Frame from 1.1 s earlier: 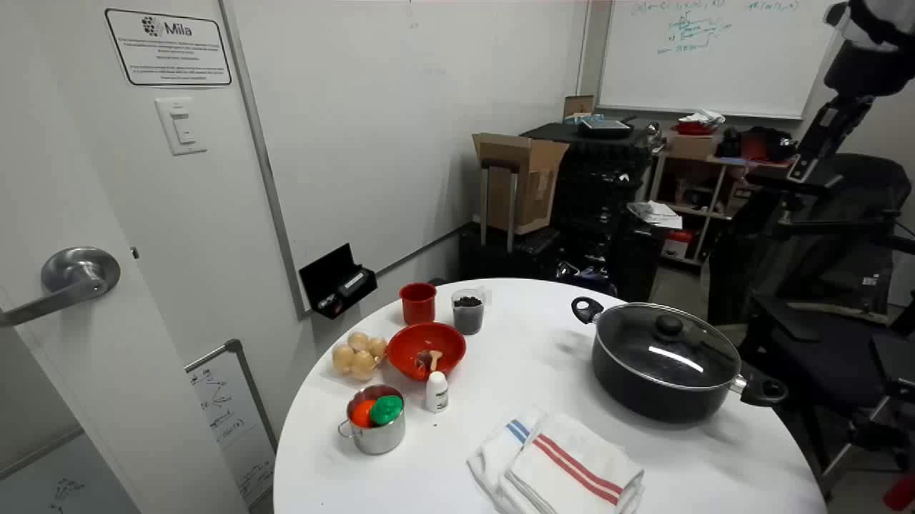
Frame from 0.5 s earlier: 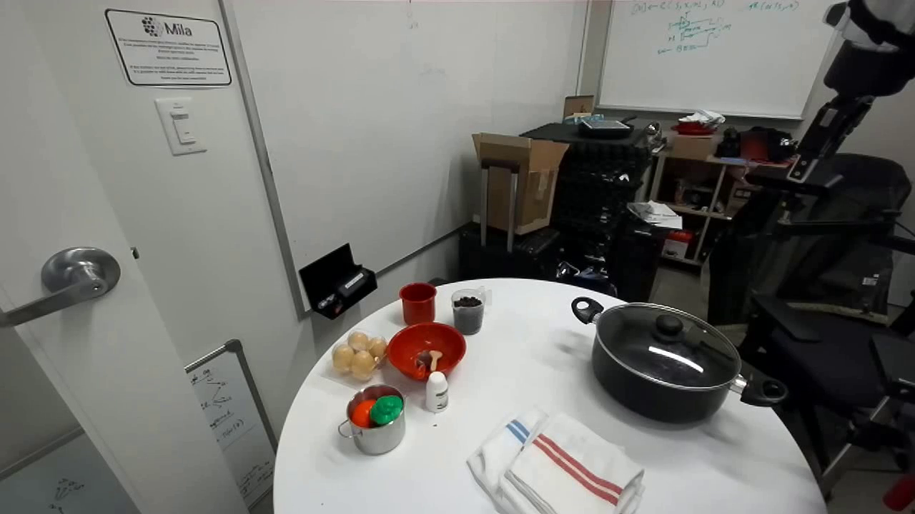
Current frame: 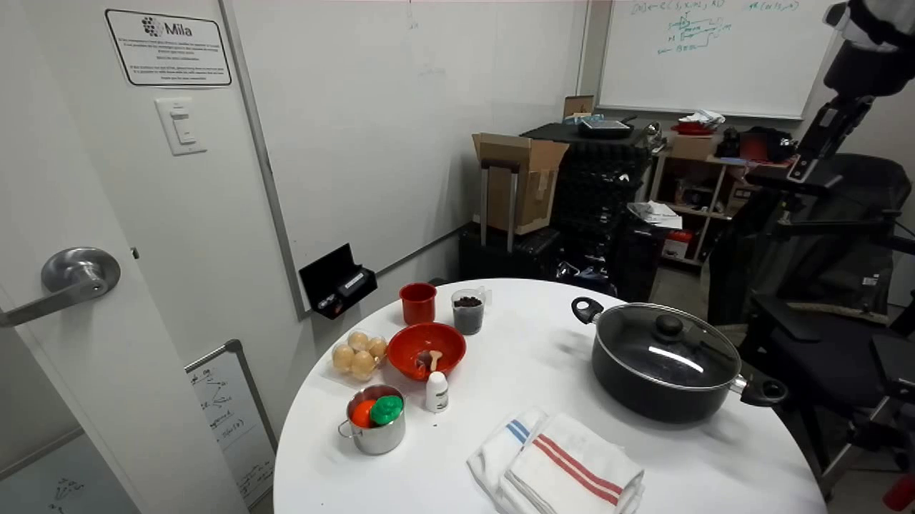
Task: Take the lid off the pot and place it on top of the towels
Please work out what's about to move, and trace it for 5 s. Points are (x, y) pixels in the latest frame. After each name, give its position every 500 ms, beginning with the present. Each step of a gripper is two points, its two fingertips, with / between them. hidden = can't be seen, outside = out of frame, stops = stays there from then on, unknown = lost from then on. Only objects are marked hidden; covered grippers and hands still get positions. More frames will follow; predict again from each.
glass lid with black knob: (668, 346) (668, 346) (668, 346) (668, 346) (668, 346) (668, 346) (668, 345) (667, 344) (666, 343) (664, 338) (662, 324)
gripper: (820, 157)/(794, 178) (819, 158)/(793, 179) (786, 183)/(766, 202) (735, 223)/(724, 239) (699, 257)/(688, 273) (685, 285)/(674, 303) (687, 314)/(675, 333) (680, 322)/(666, 341) (674, 323)/(664, 336) (670, 320)/(661, 329) (669, 304)/(661, 314)

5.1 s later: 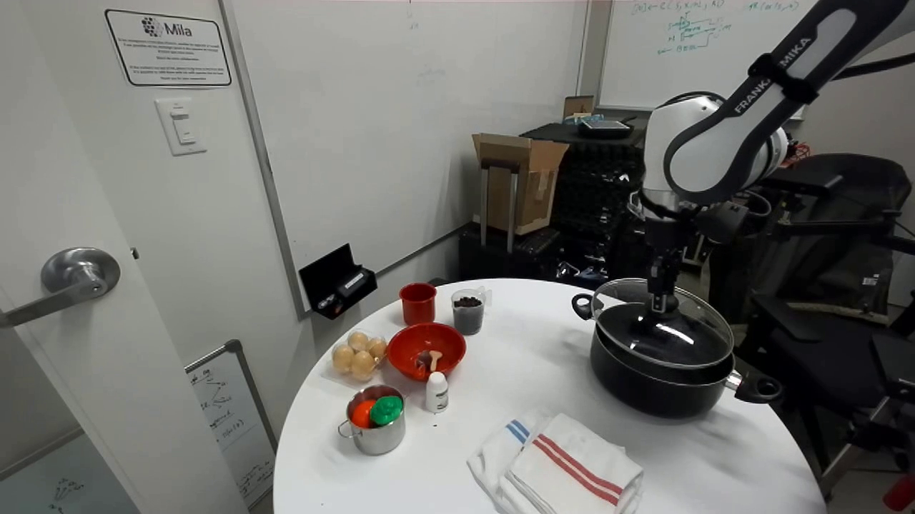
glass lid with black knob: (662, 323) (629, 302) (592, 297) (574, 328) (555, 358) (542, 384) (540, 391) (539, 405) (542, 416) (541, 420) (540, 424)
gripper: (667, 300)/(659, 310) (633, 277)/(631, 292) (594, 270)/(597, 287) (553, 290)/(563, 308) (531, 327)/(546, 344) (532, 356)/(550, 369) (530, 359)/(547, 370) (531, 376)/(547, 387) (526, 388)/(540, 400) (529, 388)/(538, 402) (535, 382)/(546, 401)

